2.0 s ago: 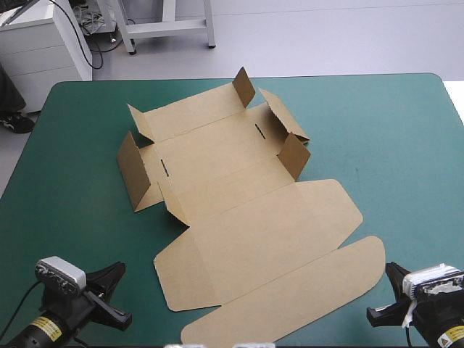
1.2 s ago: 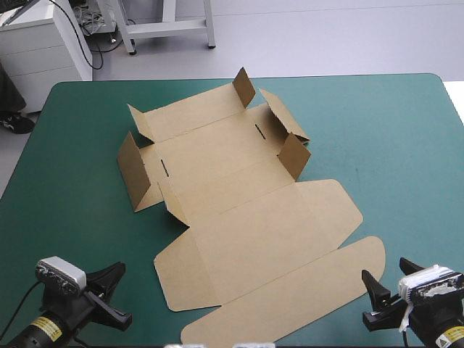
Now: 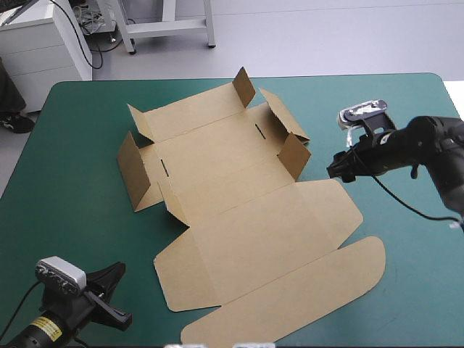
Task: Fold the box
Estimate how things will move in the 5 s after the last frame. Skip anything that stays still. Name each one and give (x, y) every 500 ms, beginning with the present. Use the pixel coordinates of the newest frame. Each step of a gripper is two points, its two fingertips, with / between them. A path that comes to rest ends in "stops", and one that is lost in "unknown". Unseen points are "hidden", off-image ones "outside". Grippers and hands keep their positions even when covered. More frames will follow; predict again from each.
brown cardboard box: (248, 212) (248, 212) (248, 212) (256, 212) (253, 219) (242, 230) (231, 241) stops
right gripper: (334, 159)/(356, 154) (303, 147)/(321, 140) (289, 163)/(304, 154) (288, 162)/(297, 156) (277, 164)/(283, 160) (261, 168)/(265, 165) (244, 173)/(247, 170) (242, 175)/(248, 162) (257, 123)/(267, 105) (330, 167)/(352, 144) (353, 229)/(366, 217)

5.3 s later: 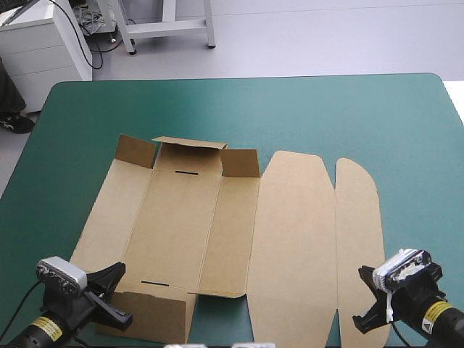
brown cardboard box: (231, 241) (231, 241) (231, 241) (231, 241) (231, 241) (231, 241) (231, 241) (231, 241) (233, 241) (246, 243) (250, 234)
left gripper: (118, 262)/(124, 265) (100, 239)/(119, 243) (81, 216)/(113, 220) (68, 197)/(108, 203) (75, 197)/(103, 208) (82, 201)/(101, 214) (94, 212)/(109, 221) (110, 221)/(119, 225) (126, 225)/(129, 226) (133, 231)/(136, 232) (163, 184)/(165, 186)

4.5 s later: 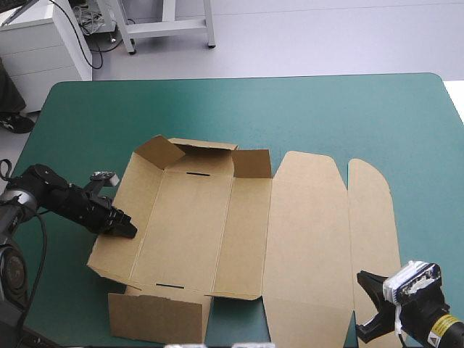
brown cardboard box: (246, 243) (250, 233) (253, 223) (246, 233) (229, 241) (225, 241) (220, 240) stops
left gripper: (133, 231)/(136, 232) (165, 181)/(167, 183) (197, 131)/(198, 135) (225, 136)/(226, 140) (228, 151)/(228, 155) (219, 151)/(219, 155) (207, 146)/(207, 150) (203, 147)/(203, 151) (203, 150)/(203, 154) (202, 153)/(202, 157) (202, 155)/(202, 159)
right gripper: (357, 276)/(362, 271) (356, 276)/(361, 272) (355, 277)/(360, 272) (355, 277)/(360, 273) (355, 277)/(359, 273) (355, 277)/(359, 273) (355, 276)/(359, 272) (346, 283)/(366, 268) (347, 260)/(377, 244) (344, 215)/(376, 203) (322, 157)/(350, 147)

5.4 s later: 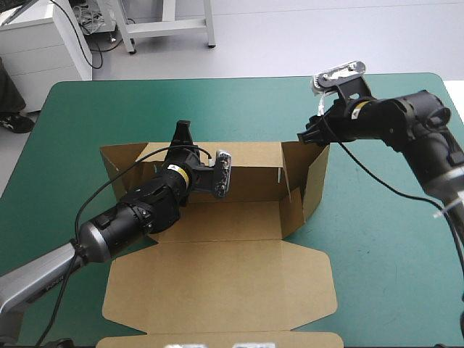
right gripper: (311, 122)/(332, 113) (291, 115)/(309, 106) (290, 131)/(307, 123) (297, 150)/(314, 140) (308, 159)/(324, 149) (307, 172)/(322, 160) (296, 188)/(311, 174) (284, 199)/(300, 185) (282, 196)/(299, 183) (272, 201)/(292, 189) (270, 185)/(290, 177)

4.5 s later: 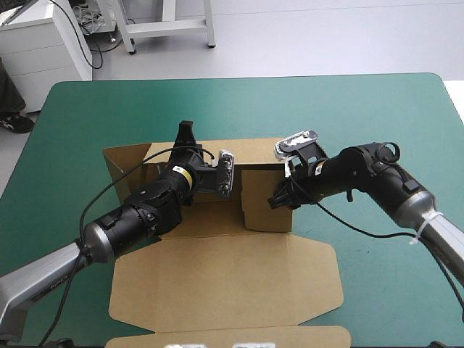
brown cardboard box: (220, 240) (220, 241) (220, 240) (220, 240) (227, 241) (229, 239) (243, 235) (272, 230) (283, 234) stops
left gripper: (204, 155)/(204, 159) (204, 156)/(204, 159) (203, 156)/(203, 159) (202, 156)/(202, 159) (208, 161)/(210, 193) (213, 159)/(217, 208) (191, 153)/(197, 190) (149, 151)/(154, 163) (124, 189)/(130, 192) (113, 216)/(118, 219) (103, 225)/(108, 228)
right gripper: (272, 201)/(291, 189) (270, 184)/(290, 177) (273, 181)/(287, 175) (278, 178)/(284, 175) (270, 170)/(276, 167) (272, 163)/(278, 160) (288, 152)/(294, 150) (306, 138)/(312, 136) (310, 146)/(315, 144) (306, 148)/(318, 144) (306, 144)/(321, 140)

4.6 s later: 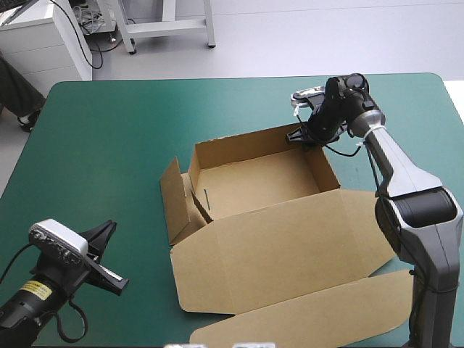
brown cardboard box: (283, 236) (283, 236) (283, 236) (284, 236) (286, 236) (294, 225) (301, 209) (301, 207) (299, 207) stops
left gripper: (110, 221)/(116, 224) (100, 227)/(105, 229) (89, 233)/(95, 235) (80, 238)/(86, 240) (80, 242)/(87, 243) (82, 241)/(88, 242) (75, 236)/(99, 241) (74, 226)/(112, 233) (89, 190)/(123, 196) (101, 161)/(127, 170) (118, 157)/(138, 168)
right gripper: (305, 148)/(319, 144) (306, 143)/(322, 138) (306, 138)/(326, 133) (308, 137)/(328, 131) (313, 150)/(325, 146) (330, 141)/(336, 139) (349, 117)/(355, 115) stops

